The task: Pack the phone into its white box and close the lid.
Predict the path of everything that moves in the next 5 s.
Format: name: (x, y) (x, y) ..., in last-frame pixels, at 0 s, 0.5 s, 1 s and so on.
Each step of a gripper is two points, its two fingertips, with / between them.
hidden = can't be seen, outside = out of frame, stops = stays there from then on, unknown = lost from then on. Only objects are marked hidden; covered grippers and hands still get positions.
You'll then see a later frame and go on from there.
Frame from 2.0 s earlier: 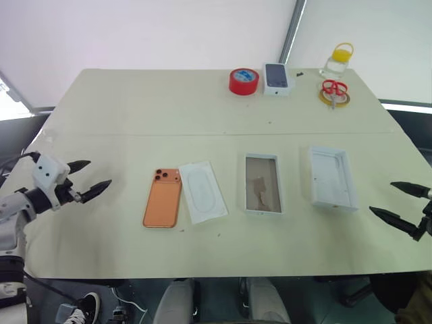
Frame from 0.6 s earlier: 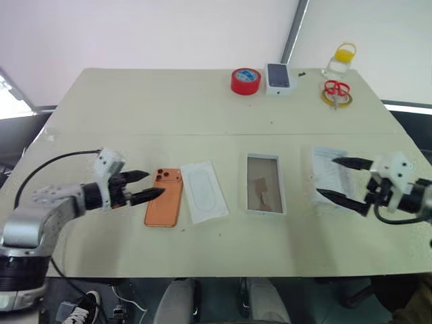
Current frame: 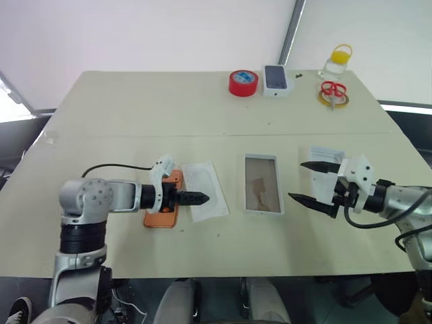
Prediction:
white insert tray: (205, 191) (207, 188) (210, 188) (213, 188) (210, 184) (214, 177) (222, 169) (230, 163) (236, 170) (235, 171) (239, 170)
white box base with brown interior: (263, 184) (263, 184) (263, 184) (263, 184) (263, 184) (257, 182) (246, 177) (236, 173) stops
left gripper: (207, 198)/(210, 198) (208, 189)/(211, 188) (210, 183)/(214, 181) (203, 188)/(205, 186) (201, 183)/(202, 182) (204, 176)/(206, 175) (212, 169)/(213, 167) (219, 162)/(221, 160) (228, 160)/(231, 158) (201, 155)/(209, 158) (161, 156)/(177, 167)
right gripper: (300, 164)/(288, 193) (303, 165)/(290, 194) (303, 164)/(289, 192) (302, 163)/(288, 192) (276, 188)/(269, 219) (267, 193)/(263, 218) (269, 187)/(265, 206) (273, 182)/(269, 195) (270, 170)/(266, 180) (250, 162)/(248, 166) (235, 180)/(235, 182)

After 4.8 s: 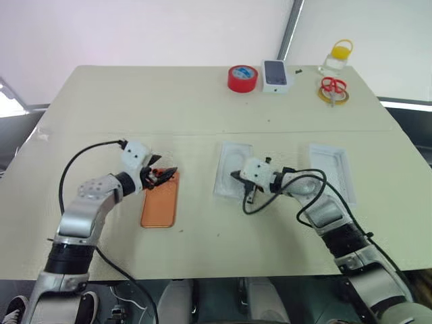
orange phone: (163, 198) (163, 198) (163, 198) (163, 198) (163, 198) (163, 198) (162, 197) (161, 199) (158, 190) (160, 180) (163, 174)
white insert tray: (234, 170) (247, 170) (248, 170) (240, 172) stops
white box base with brown interior: (234, 172) (243, 172) (244, 173) (239, 174) stops
left gripper: (162, 156)/(178, 167) (160, 155)/(175, 165) (159, 160)/(173, 170) (160, 170)/(171, 178) (156, 182)/(163, 184) (152, 192)/(155, 190) (166, 194)/(173, 190) (166, 201)/(170, 198) (163, 194)/(166, 192) (165, 185)/(167, 182) (167, 179)/(170, 176)
right gripper: (231, 173)/(230, 175) (242, 190)/(242, 192) (238, 190)/(238, 192) (224, 178)/(224, 179) (204, 179)/(204, 181) (184, 186)/(184, 189) (181, 186)/(181, 189) (181, 186)/(181, 189) (182, 178)/(181, 184) (212, 187)/(211, 197) (232, 194)/(232, 204)

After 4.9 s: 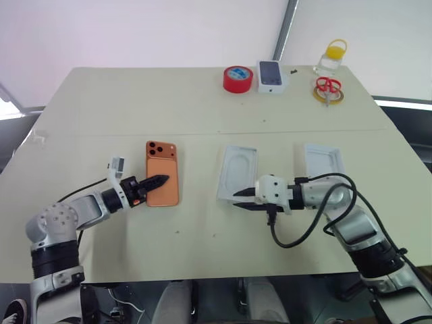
orange phone: (163, 173) (165, 174) (167, 174) (170, 170) (176, 161) (195, 153) (214, 166) (224, 175) stops
white insert tray: (239, 173) (239, 173) (239, 173) (234, 175) (226, 177) (221, 176) (223, 177) stops
white box base with brown interior: (239, 176) (239, 176) (239, 176) (233, 177) (225, 178) (221, 178) (223, 179) stops
left gripper: (167, 179)/(169, 176) (169, 179)/(172, 176) (171, 180)/(174, 177) (175, 175)/(178, 172) (181, 167)/(184, 164) (200, 159)/(202, 156) (218, 170)/(221, 167) (228, 174)/(232, 172) (225, 181)/(229, 180) (202, 171)/(207, 172) (196, 168)/(199, 170)
right gripper: (232, 194)/(232, 204) (232, 194)/(231, 204) (231, 194)/(230, 203) (228, 197)/(227, 204) (221, 200)/(221, 206) (223, 187)/(221, 203) (245, 171)/(240, 192) (251, 171)/(245, 191) (246, 170)/(241, 191) (247, 168)/(242, 183) (248, 173)/(246, 180)

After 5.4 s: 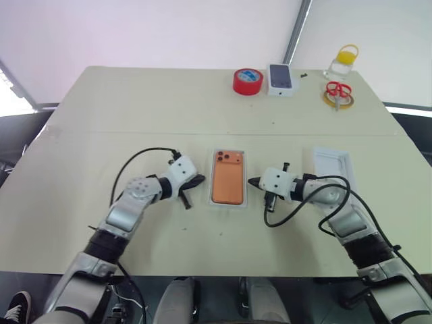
orange phone: (228, 178) (275, 180) (282, 186) stops
white insert tray: (228, 178) (275, 181) (282, 186) stops
white box base with brown interior: (228, 179) (275, 182) (282, 188) stops
white box lid with phone picture: (333, 179) (340, 181) (340, 181) (339, 181) (339, 179) (341, 179) (342, 178) (333, 169) (315, 156) (298, 143) (273, 156)
left gripper: (205, 176)/(206, 178) (255, 176)/(257, 178) (259, 183)/(260, 185) (235, 169)/(237, 171) (216, 167)/(218, 171) (207, 166)/(214, 182) (198, 165)/(210, 193) (198, 168)/(209, 193) (202, 168)/(209, 184) (207, 168)/(210, 176) (222, 170)/(223, 172)
right gripper: (248, 180)/(248, 182) (292, 184)/(292, 187) (303, 186)/(303, 188) (307, 184)/(307, 187) (310, 175)/(308, 181) (310, 182)/(309, 186) (311, 188)/(311, 191) (305, 180)/(307, 183) (295, 164)/(297, 167) (285, 148)/(287, 152) (261, 157)/(263, 160)

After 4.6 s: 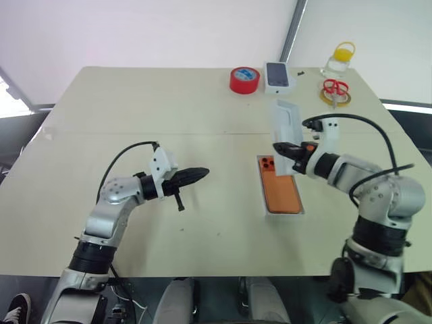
white box base with brown interior: (282, 188) (279, 187) (277, 186) (280, 187) (282, 188) (282, 188) (288, 188) (292, 189) (293, 190) (290, 190) (286, 190)
white box lid with phone picture: (288, 138) (270, 160) (252, 183) (261, 179) (270, 180) (276, 184) (283, 185) (289, 185) (291, 186) (290, 187) (286, 187)
left gripper: (209, 169)/(210, 171) (225, 170)/(226, 172) (242, 171)/(243, 173) (252, 175)/(254, 176) (262, 174)/(263, 176) (254, 174)/(256, 176) (255, 178)/(256, 180) (266, 178)/(268, 180) (273, 167)/(274, 169) (273, 158)/(277, 164) (262, 165)/(269, 178)
right gripper: (273, 144)/(275, 148) (259, 161)/(261, 163) (244, 177)/(246, 179) (260, 172)/(262, 174) (289, 167)/(285, 170) (309, 165)/(303, 167) (306, 168)/(306, 171) (306, 172)/(307, 175) (306, 171)/(306, 174) (300, 171)/(295, 175) (292, 178)/(282, 186)

